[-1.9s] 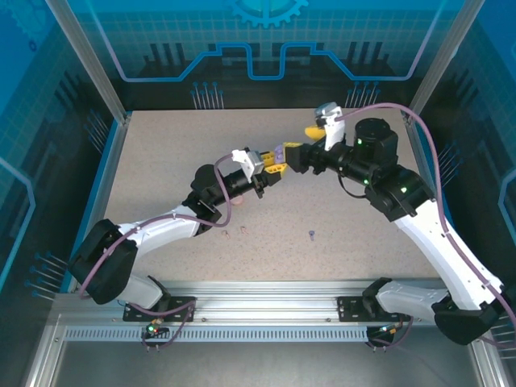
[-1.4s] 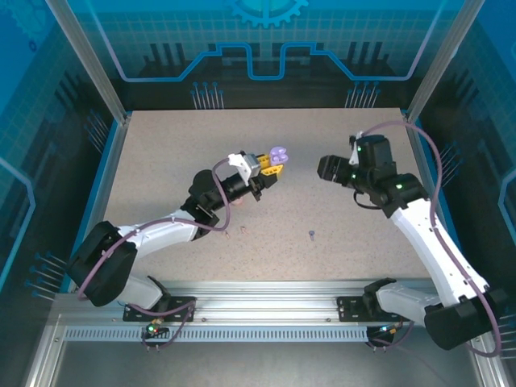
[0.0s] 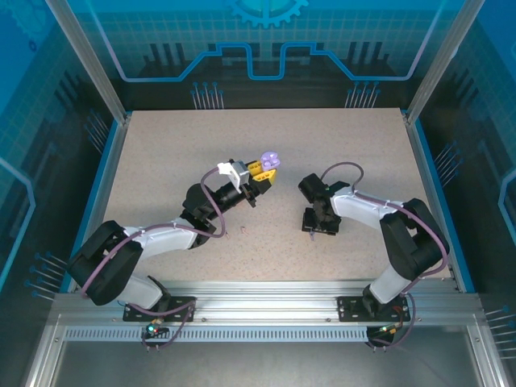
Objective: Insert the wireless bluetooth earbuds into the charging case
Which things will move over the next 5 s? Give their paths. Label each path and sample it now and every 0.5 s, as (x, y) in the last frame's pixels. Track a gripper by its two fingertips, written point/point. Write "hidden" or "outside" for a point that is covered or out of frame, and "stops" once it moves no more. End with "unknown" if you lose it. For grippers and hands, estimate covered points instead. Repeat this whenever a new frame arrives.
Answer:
purple earbud: (312, 235) (312, 235) (312, 235) (312, 235) hidden hidden hidden (285, 148) (281, 151) (278, 154) (278, 156)
robot's right gripper: (309, 229)/(324, 231) (307, 231)/(320, 232) (308, 232)/(317, 233) (309, 233)/(314, 233) (311, 229)/(314, 229) (317, 175)/(320, 176) (302, 141)/(305, 140) (286, 151)/(289, 148) (284, 150)/(286, 148) (281, 153)/(283, 152) (281, 155)/(283, 153)

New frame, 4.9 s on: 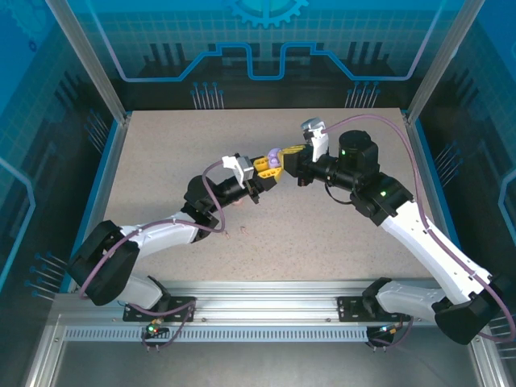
purple charging case: (276, 158) (277, 159) (277, 159) (278, 159) (280, 160) (285, 168) (293, 159) (308, 164) hidden hidden hidden
robot's left gripper: (278, 162)/(281, 167) (278, 162)/(281, 167) (279, 163)/(281, 167) (279, 163)/(281, 167) (280, 164)/(283, 169) (284, 169)/(287, 174) (292, 162)/(295, 165) (307, 171)/(310, 170) (315, 175)/(319, 173) (311, 184)/(318, 179) (297, 182)/(317, 174)
robot's right gripper: (281, 154)/(283, 153) (280, 159)/(283, 157) (281, 159)/(291, 153) (294, 142)/(311, 136) (283, 134)/(301, 132) (287, 153)/(303, 150) (321, 158)/(340, 162) (326, 179)/(344, 185) (327, 179)/(345, 185) (329, 178)/(347, 184) (331, 173)/(353, 181)

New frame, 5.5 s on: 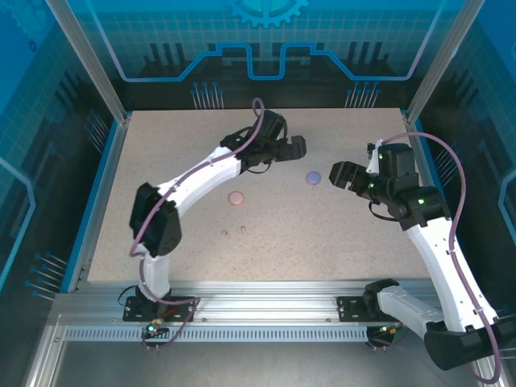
pink charging case: (236, 198) (236, 198) (236, 198) (236, 198) (236, 198) (241, 201) (247, 205) (253, 208) stops
robot's left gripper: (272, 152)/(299, 148) (219, 151)/(246, 142) (188, 155)/(212, 141) (211, 175)/(234, 163) (227, 190)/(248, 178) (238, 199)/(259, 187) (238, 192)/(260, 179) (197, 179)/(217, 160) (193, 180)/(212, 160) (190, 180)/(207, 159) (191, 183)/(208, 163)
robot's right gripper: (335, 172)/(358, 180) (330, 171)/(353, 181) (279, 179)/(304, 185) (269, 177)/(293, 183) (290, 184)/(313, 192) (297, 182)/(320, 192) (295, 184)/(318, 193) (260, 193)/(284, 198) (243, 204)/(266, 205) (245, 210)/(264, 209) (246, 210)/(262, 210)

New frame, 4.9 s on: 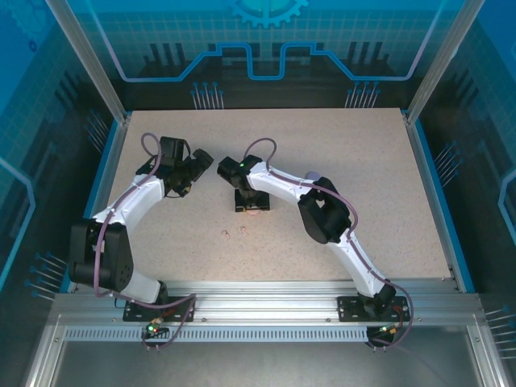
pink charging case: (253, 208) (253, 208) (266, 194) (275, 185) (269, 181) (261, 180) (258, 178) (257, 177) (257, 177) (256, 177) (268, 174)
robot's left gripper: (190, 183)/(208, 163) (195, 182)/(211, 162) (203, 192)/(220, 174) (231, 189)/(246, 178) (245, 189)/(256, 182) (251, 187)/(260, 181) (253, 185)/(261, 180) (253, 181)/(260, 177) (256, 180)/(259, 178) (257, 181)/(259, 179) (267, 179)/(270, 178)
robot's right gripper: (246, 210)/(262, 209) (248, 210)/(260, 209) (262, 194)/(273, 196) (273, 180)/(282, 187) (264, 176)/(272, 185) (255, 176)/(263, 185) (254, 172)/(261, 181) (252, 172)/(259, 181) (253, 173)/(260, 182) (262, 150)/(276, 168) (290, 157)/(307, 167)

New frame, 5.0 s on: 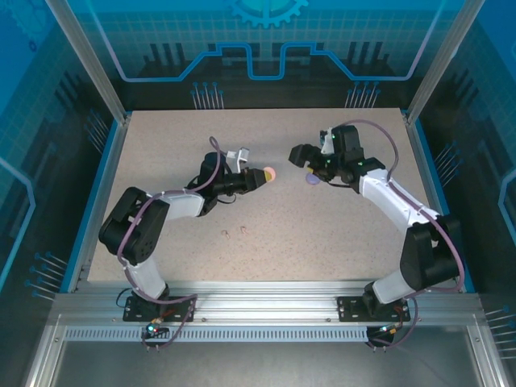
pink charging case: (268, 174) (273, 172) (274, 172) (277, 170) (277, 170) (278, 171) (278, 171) (279, 170) (279, 168) (281, 167) (285, 167)
robot's left gripper: (267, 179)/(269, 178) (272, 176)/(274, 176) (273, 177)/(275, 176) (275, 175)/(277, 174) (275, 174)/(277, 174) (276, 175)/(278, 175) (278, 175)/(280, 175) (278, 174)/(280, 174) (278, 173)/(280, 172) (269, 173)/(281, 172) (242, 163)/(264, 164)
robot's right gripper: (290, 157)/(307, 167) (282, 168)/(295, 172) (279, 172)/(291, 176) (287, 178)/(299, 186) (291, 172)/(299, 177) (285, 176)/(292, 179) (284, 173)/(289, 175) (283, 172)/(286, 173) (283, 171)/(283, 171) (286, 170)/(286, 170) (294, 172)/(295, 172)

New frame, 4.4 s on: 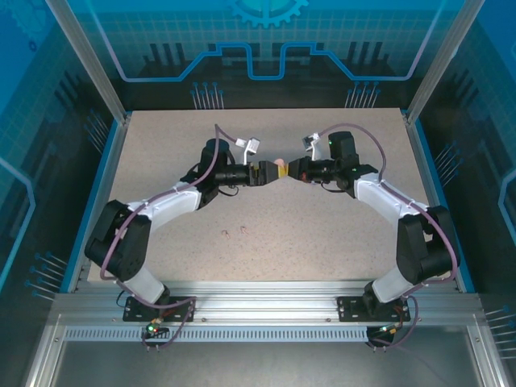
pink charging case: (281, 167) (284, 167) (288, 168) (282, 172) (281, 173) (279, 175) (277, 177) (277, 177) (278, 178) (273, 178) (256, 155)
robot's left gripper: (272, 174)/(284, 173) (247, 165)/(268, 165) (224, 161)/(251, 163) (255, 170)/(272, 182) (265, 181)/(275, 189) (269, 176)/(276, 181) (272, 177)/(277, 181) (274, 180)/(277, 182) (275, 181)/(277, 182) (273, 180)/(275, 181) (253, 158)/(257, 160)
robot's right gripper: (284, 170)/(284, 170) (293, 171)/(293, 171) (295, 168)/(296, 168) (288, 169)/(288, 169) (288, 170)/(288, 170) (285, 174)/(285, 173) (284, 174)/(284, 174) (284, 174)/(284, 174) (284, 175)/(284, 174) (282, 175)/(292, 167) (287, 194)/(301, 190)

